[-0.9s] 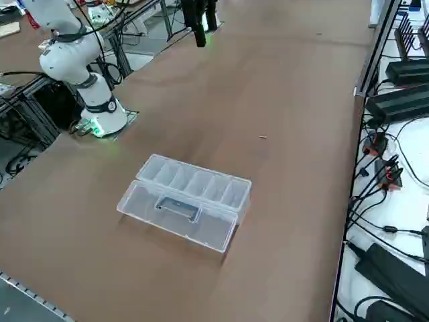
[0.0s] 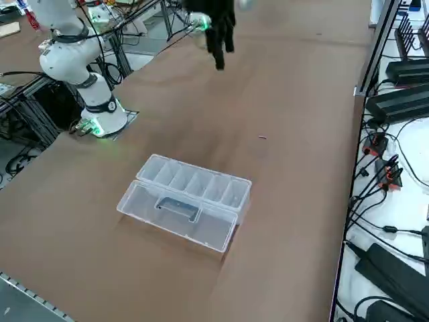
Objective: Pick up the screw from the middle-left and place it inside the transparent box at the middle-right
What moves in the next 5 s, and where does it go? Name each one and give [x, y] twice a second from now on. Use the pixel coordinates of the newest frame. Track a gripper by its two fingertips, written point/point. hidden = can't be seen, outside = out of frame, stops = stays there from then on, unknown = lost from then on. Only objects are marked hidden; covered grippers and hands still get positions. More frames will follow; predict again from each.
gripper: [220, 68]/[230, 52] [249, 107]/[256, 90] [260, 131]/[265, 115] [262, 145]/[267, 129] [261, 148]/[265, 134] [262, 144]/[266, 132] [265, 142]/[267, 130] [266, 142]/[268, 131] stops

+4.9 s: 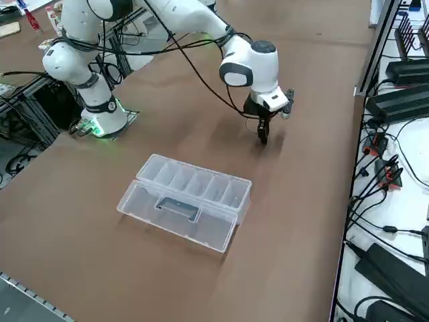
gripper: [264, 143]/[267, 134] [264, 142]/[266, 135] [265, 141]/[266, 136] [265, 138]/[266, 137] [265, 138]/[266, 137] [263, 135]/[263, 134] [237, 152]/[237, 151] [213, 177]/[213, 175] [203, 181]/[203, 179] [201, 183]/[201, 178] [202, 188]/[202, 171]

